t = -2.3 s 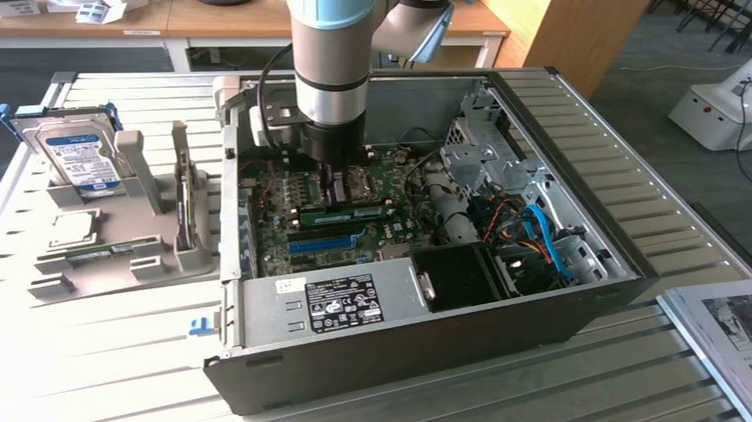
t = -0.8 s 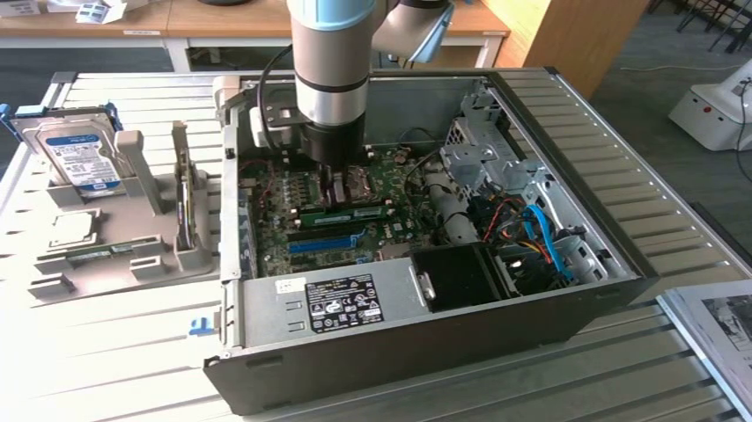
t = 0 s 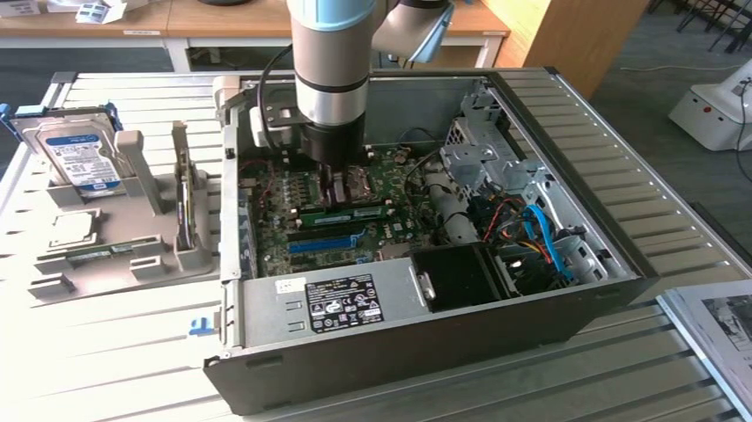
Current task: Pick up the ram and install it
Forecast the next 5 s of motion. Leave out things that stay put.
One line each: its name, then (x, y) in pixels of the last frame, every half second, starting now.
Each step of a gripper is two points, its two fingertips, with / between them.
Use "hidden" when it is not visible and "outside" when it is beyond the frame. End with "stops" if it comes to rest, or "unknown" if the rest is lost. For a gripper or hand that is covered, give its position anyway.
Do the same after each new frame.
black robot gripper: (331, 212)/(331, 209) (331, 210)/(331, 206) (331, 207)/(331, 204) (331, 203)/(331, 200) (331, 200)/(331, 196) (332, 196)/(332, 193) (332, 193)/(332, 189) (332, 189)/(332, 186) stops

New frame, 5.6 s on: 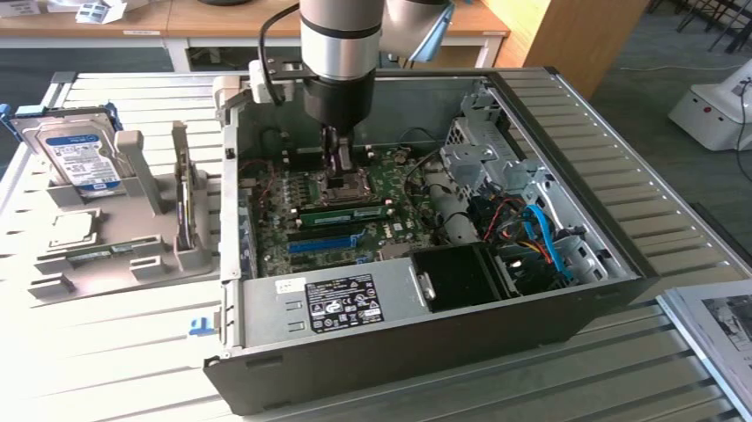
black robot gripper: (336, 186)/(336, 183) (336, 182)/(336, 179) (336, 178)/(336, 174) (336, 174)/(336, 171) (336, 171)/(336, 168) (336, 168)/(336, 165) (337, 167)/(337, 163) (341, 165)/(341, 162) (346, 165)/(346, 162) (351, 165)/(351, 162) (353, 165)/(353, 162)

